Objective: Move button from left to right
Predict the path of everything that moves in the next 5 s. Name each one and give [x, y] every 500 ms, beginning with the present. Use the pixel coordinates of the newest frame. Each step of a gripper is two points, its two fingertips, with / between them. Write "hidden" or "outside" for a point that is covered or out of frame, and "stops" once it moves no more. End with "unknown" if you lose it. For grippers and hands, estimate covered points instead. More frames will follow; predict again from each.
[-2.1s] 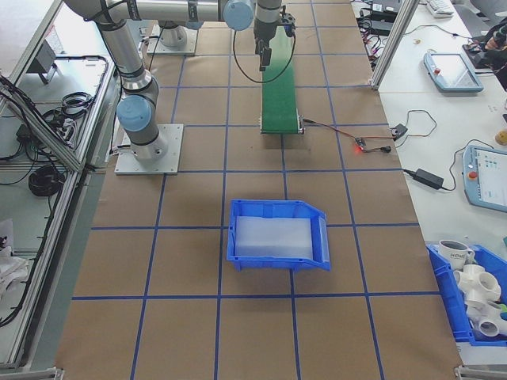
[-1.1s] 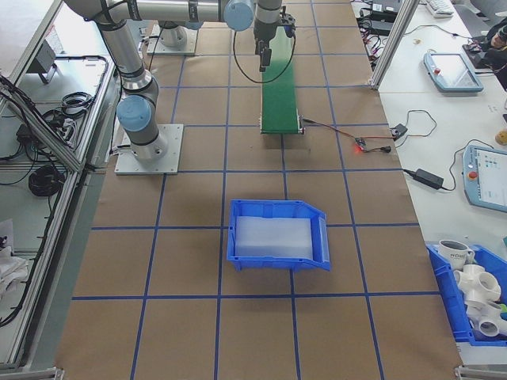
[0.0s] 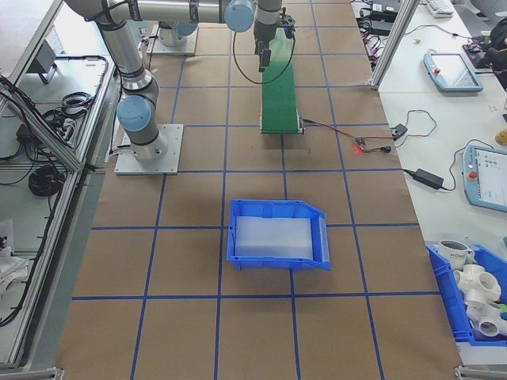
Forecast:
robot's left gripper: outside outside [280, 2]/[280, 2] [282, 21]/[282, 21] [276, 30]/[282, 30] [269, 30]/[286, 30] [269, 32]/[286, 31] [267, 21]/[284, 23] outside/[291, 1] outside outside
robot's right gripper: [259, 55]/[262, 72] [258, 55]/[262, 72] [258, 56]/[262, 72] [258, 56]/[262, 72] [259, 55]/[262, 72] [259, 56]/[262, 72] [258, 56]/[262, 72] [260, 56]/[264, 72] [265, 70]/[268, 86] [276, 79]/[277, 97] [281, 77]/[277, 95]

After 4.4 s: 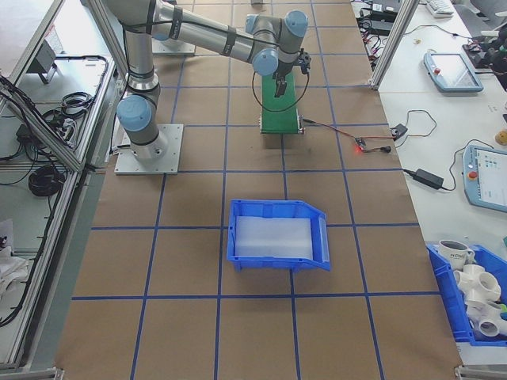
green-capped push button: hidden hidden hidden [278, 86] [279, 95] [281, 108] [284, 133] [285, 161] [285, 198] [285, 234] [285, 238]
robot's right gripper: [275, 80]/[277, 97] [280, 77]/[277, 95] [280, 70]/[276, 87] [281, 71]/[279, 87] [280, 90]/[279, 95] [283, 102]/[283, 102] [291, 118]/[291, 118] [286, 165]/[286, 165] [287, 224]/[297, 226] [271, 235]/[297, 240] [268, 211]/[295, 218]

